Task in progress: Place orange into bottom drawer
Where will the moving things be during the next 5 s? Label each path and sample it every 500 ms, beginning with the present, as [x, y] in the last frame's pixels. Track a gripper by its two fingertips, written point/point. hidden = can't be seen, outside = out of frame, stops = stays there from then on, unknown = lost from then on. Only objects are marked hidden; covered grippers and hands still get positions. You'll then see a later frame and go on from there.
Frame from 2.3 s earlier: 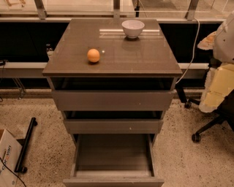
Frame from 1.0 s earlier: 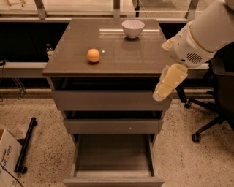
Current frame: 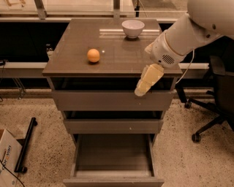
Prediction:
orange: [94, 56] [94, 56] [94, 56] [94, 56] [94, 56] [94, 56] [93, 55] [98, 58] [103, 63] [114, 88] [122, 112]
robot gripper: [138, 93]/[146, 50] [124, 88]/[134, 47] [109, 81]/[122, 44] [99, 76]/[113, 42] [90, 72]/[104, 42] [83, 68]/[97, 43] [84, 63]/[91, 50] [90, 64]/[96, 53] [97, 69]/[102, 57] [108, 96]/[113, 81] [114, 119]/[120, 105]

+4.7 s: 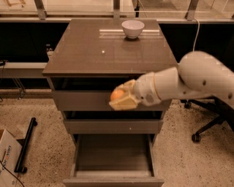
orange: [118, 97] [122, 118] [124, 135] [123, 136] [126, 141] [129, 146] [129, 148] [128, 150] [129, 155] [130, 160] [132, 161]
robot gripper: [111, 105]/[116, 89] [115, 124]/[120, 111] [117, 141]/[122, 129] [116, 141]/[122, 129] [120, 146]/[124, 135] [123, 151]/[128, 141] [123, 152]/[128, 142] [122, 154]/[127, 145] [123, 159]/[128, 150] [125, 163]/[129, 156] [127, 164]/[132, 157]

